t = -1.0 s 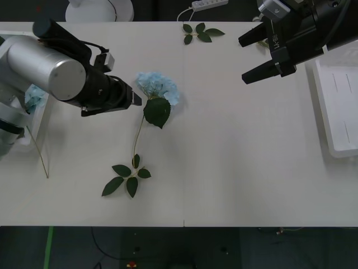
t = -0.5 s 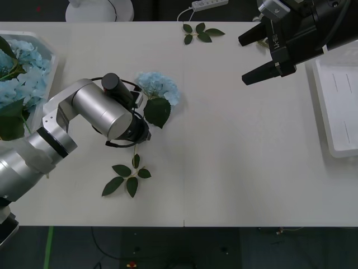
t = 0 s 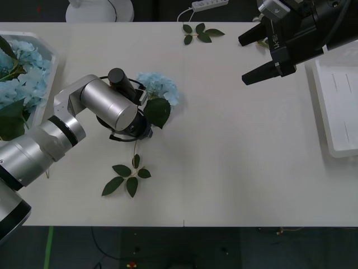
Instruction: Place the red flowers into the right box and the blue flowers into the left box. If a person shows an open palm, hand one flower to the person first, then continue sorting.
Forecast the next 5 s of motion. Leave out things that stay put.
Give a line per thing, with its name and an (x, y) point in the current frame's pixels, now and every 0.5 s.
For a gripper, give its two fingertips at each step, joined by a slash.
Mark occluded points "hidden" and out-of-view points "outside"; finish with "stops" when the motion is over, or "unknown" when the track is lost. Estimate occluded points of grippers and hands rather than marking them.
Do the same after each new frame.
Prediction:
blue hydrangea flower: (157, 101) (157, 101) (127, 79) (45, 49) hidden hidden hidden hidden hidden hidden hidden
robot's left gripper: (149, 133)/(124, 125) (142, 131)/(129, 126) (128, 123)/(128, 123) (28, 80)/(27, 80) outside outside outside (67, 126)/(39, 117) (107, 149)/(90, 118) (97, 145)/(93, 120) (105, 137)/(103, 115)

